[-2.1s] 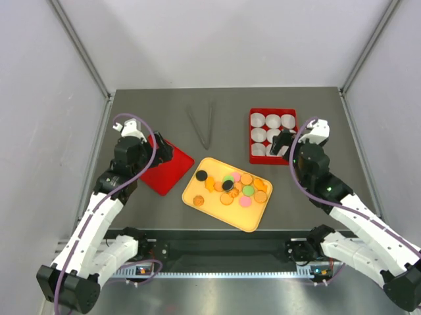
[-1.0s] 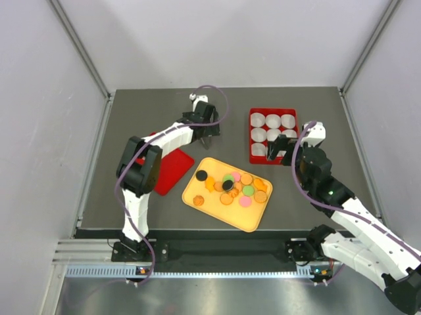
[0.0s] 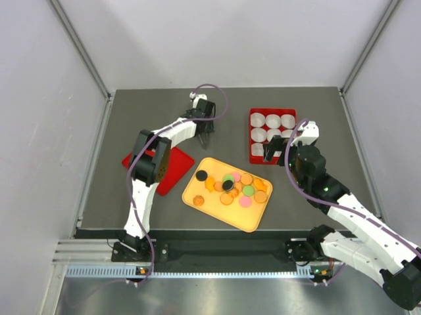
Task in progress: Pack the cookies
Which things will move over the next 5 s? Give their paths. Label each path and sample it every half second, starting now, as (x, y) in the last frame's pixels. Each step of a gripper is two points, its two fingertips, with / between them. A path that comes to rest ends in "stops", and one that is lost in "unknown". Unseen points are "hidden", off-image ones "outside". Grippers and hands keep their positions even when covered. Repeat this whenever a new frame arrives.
metal tongs: (203, 127) (201, 122) (199, 113) (199, 114) (198, 117) (195, 130) (198, 153) (208, 177) (209, 184) (211, 189) (212, 191)
robot's left gripper: (195, 130)/(207, 129) (191, 128)/(202, 128) (191, 121)/(202, 120) (190, 123)/(201, 123) (191, 125)/(201, 125) (190, 135)/(199, 135) (191, 159)/(200, 160) (199, 180)/(208, 184) (201, 189)/(210, 193) (201, 193)/(211, 197) (201, 194)/(212, 199)

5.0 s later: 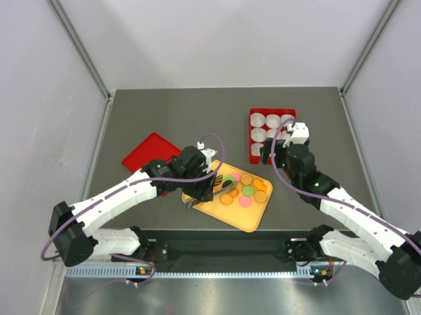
metal tongs: (212, 191) (212, 192) (212, 192) (212, 192) (211, 192) (217, 180) (225, 166) (235, 149) (245, 137) (250, 131) (252, 128)
black sandwich cookie: (228, 186) (228, 186) (227, 185) (226, 184) (225, 183) (231, 170) (239, 154) (249, 136) hidden hidden hidden
robot's left gripper: (202, 194)/(212, 199) (202, 195)/(212, 200) (203, 196)/(212, 199) (203, 196)/(211, 199) (202, 195)/(209, 198) (202, 194)/(209, 197) (203, 188)/(210, 191) (229, 153)/(236, 155) (247, 129)/(255, 132) (244, 127)/(251, 130) (244, 128)/(251, 130)
robot's right gripper: (261, 148)/(286, 148) (261, 148)/(286, 148) (262, 148)/(286, 148) (262, 148)/(286, 148) (262, 148)/(286, 148) (262, 148)/(286, 148) (262, 148)/(286, 148) (269, 139)/(294, 139) (277, 139)/(303, 141) stops

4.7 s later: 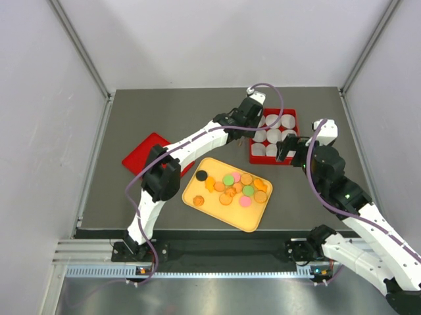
metal tongs: (252, 128) (252, 128) (252, 129) (253, 129) (249, 133) (228, 153) (217, 178) (216, 193) (215, 196) stops
robot's left gripper: (244, 128)/(251, 130) (244, 128)/(252, 130) (244, 128)/(253, 131) (244, 128)/(254, 132) (244, 130)/(253, 133) (223, 143)/(232, 146) (207, 185)/(216, 190) (206, 197)/(214, 203) (206, 198)/(215, 205) stops
robot's right gripper: (279, 142)/(305, 143) (279, 142)/(305, 143) (279, 142)/(305, 143) (279, 142)/(305, 143) (279, 142)/(305, 143) (274, 140)/(300, 141) (270, 142)/(297, 141) stops

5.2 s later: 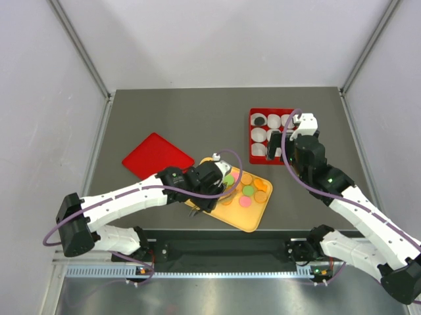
metal tongs: (214, 199) (214, 198) (214, 194) (216, 190) (245, 155) (264, 130) (266, 129) (266, 129) (258, 131) (226, 138) (204, 178)
orange swirl cookie: (230, 190) (229, 189) (230, 182) (233, 177) (260, 139) (272, 118) (275, 117) (273, 121) stops
robot's left gripper: (205, 201)/(214, 207) (205, 200)/(213, 206) (209, 195)/(216, 200) (211, 190)/(219, 195) (238, 158)/(246, 162) (255, 134)/(263, 136) (258, 132)/(265, 135) (257, 133)/(265, 136) (256, 131)/(265, 134) (223, 137)/(232, 141) (195, 180)/(204, 184)
robot's right gripper: (269, 143)/(295, 142) (269, 143)/(295, 142) (269, 143)/(295, 142) (270, 142)/(296, 141) (274, 139)/(301, 138) (282, 138)/(310, 138) (284, 139)/(312, 139) (284, 139)/(312, 139) (284, 139)/(312, 139) (280, 140)/(307, 140) (271, 143)/(298, 141)

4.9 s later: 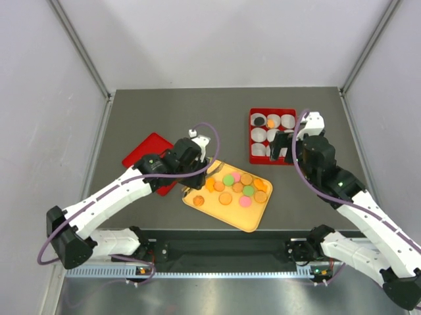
metal tongs: (203, 177) (210, 186) (213, 186) (213, 186) (213, 186) (213, 186) (212, 186) (212, 186) (213, 186) (217, 176) (252, 141)
green sandwich cookie: (228, 180) (228, 180) (228, 180) (228, 180) (228, 180) (227, 179) (226, 178) (226, 178) (226, 177) (232, 165) (265, 127)
robot's left gripper: (195, 179)/(204, 183) (202, 189)/(211, 194) (206, 189)/(214, 194) (206, 189)/(215, 194) (206, 189)/(215, 194) (205, 189)/(214, 193) (204, 188)/(214, 193) (204, 188)/(214, 193) (205, 189)/(213, 193) (207, 180)/(214, 184) (245, 144)/(252, 147)

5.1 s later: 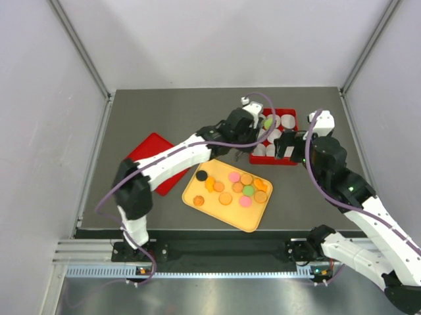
metal tongs: (255, 138) (274, 129) (276, 129) (264, 129) (246, 137) (230, 167) (220, 191) (221, 193) (221, 189) (222, 181) (240, 155)
green sandwich cookie: (268, 123) (286, 115) (289, 116) (287, 120) stops
round orange cookie: (237, 187) (237, 187) (237, 187) (237, 187) (237, 187) (237, 187) (237, 187) (237, 187) (238, 181) (240, 171) (253, 145)
robot's left gripper: (248, 142)/(255, 145) (267, 133)/(274, 136) (268, 133)/(277, 136) (269, 131)/(278, 135) (232, 140)/(242, 144) (205, 185)/(215, 191) (210, 193)/(219, 200) (212, 195)/(221, 201) (212, 195)/(219, 200) (214, 181)/(221, 186) (242, 149)/(249, 152)
robot's right gripper: (276, 139)/(303, 138) (282, 142)/(310, 140) (283, 142)/(311, 141) (283, 142)/(311, 141) (276, 142)/(303, 140) (268, 143)/(294, 140) (267, 142)/(294, 140) (268, 143)/(294, 141) (268, 143)/(294, 141) (269, 143)/(295, 141) (275, 143)/(302, 141)

